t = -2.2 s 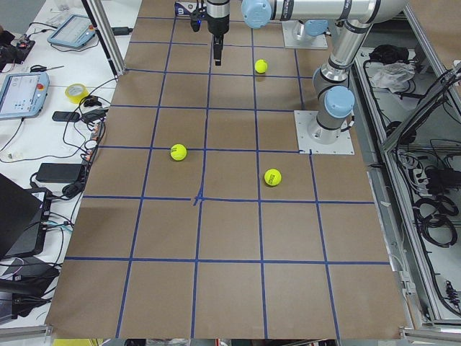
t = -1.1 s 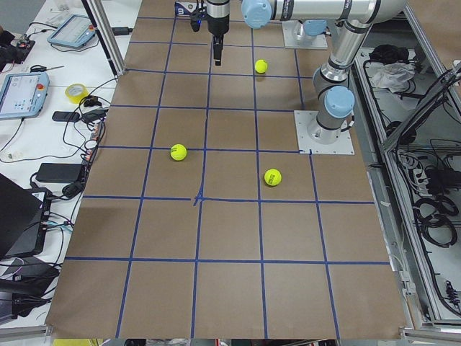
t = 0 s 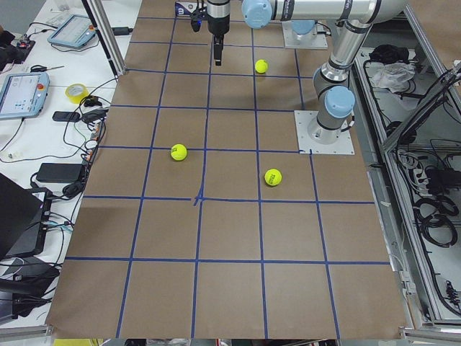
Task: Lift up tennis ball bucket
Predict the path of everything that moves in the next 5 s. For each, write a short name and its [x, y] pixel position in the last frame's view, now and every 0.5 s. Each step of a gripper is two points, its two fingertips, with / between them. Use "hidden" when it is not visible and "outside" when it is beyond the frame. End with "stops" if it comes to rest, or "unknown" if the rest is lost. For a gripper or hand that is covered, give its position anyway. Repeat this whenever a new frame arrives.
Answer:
white and blue tennis ball can: [191, 9] [191, 9] [191, 8] [191, 8] [190, 7] [189, 6] [186, 5] [182, 16] [179, 32] [187, 53] [193, 66]
robot's left gripper: [218, 66]/[220, 52] [218, 66]/[220, 52] [218, 67]/[219, 52] [218, 67]/[219, 53] [219, 67]/[220, 53] [218, 67]/[219, 53] [218, 67]/[219, 52] [216, 72]/[216, 56] [216, 74]/[216, 58] [216, 76]/[216, 60] [215, 78]/[216, 62]
robot's right gripper: [190, 1]/outside [189, 11]/[190, 3] [190, 15]/[191, 8] [191, 19]/[192, 12] [191, 19]/[192, 12] [191, 17]/[191, 12] [191, 15]/[189, 10] [186, 21]/[180, 16] [186, 39]/[176, 35] [195, 59]/[182, 57] [202, 78]/[189, 77]

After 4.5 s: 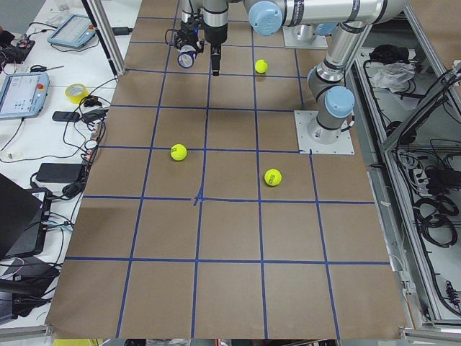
white and blue tennis ball can: [188, 54] [193, 67] [198, 79] [198, 85] stops
robot's left gripper: [216, 76]/[216, 60] [215, 78]/[216, 62] [216, 78]/[217, 62] [216, 78]/[217, 62] [216, 78]/[217, 63] [217, 79]/[218, 63] [216, 79]/[218, 62] [211, 85]/[212, 67] [204, 94]/[205, 76] [198, 100]/[199, 82] [197, 102]/[196, 84]
robot's right gripper: [195, 61]/[183, 58] [202, 80]/[189, 78] [205, 89]/[192, 87] [206, 89]/[191, 87] [207, 88]/[190, 86] [206, 77]/[189, 74] [203, 42]/[186, 37] [201, 2]/outside outside outside outside

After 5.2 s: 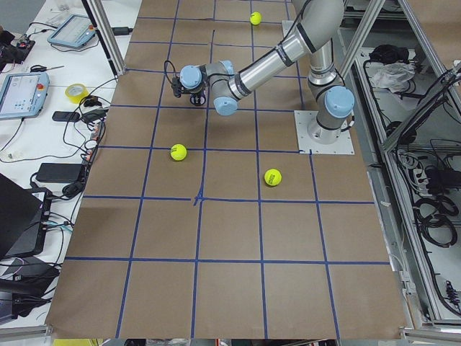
white and blue tennis ball can: [197, 86] [198, 86] [198, 86] [193, 85] [188, 84] [183, 83] [184, 80] stops
robot's left gripper: [198, 101]/[196, 83] [201, 98]/[200, 81] [201, 94]/[200, 87] [193, 87]/[193, 82] [185, 79]/[185, 79] [181, 74]/[181, 74] [183, 67]/[183, 67] [186, 65]/[186, 65] [187, 67]/[189, 59] [187, 58]/[189, 43] [188, 53]/[191, 38]

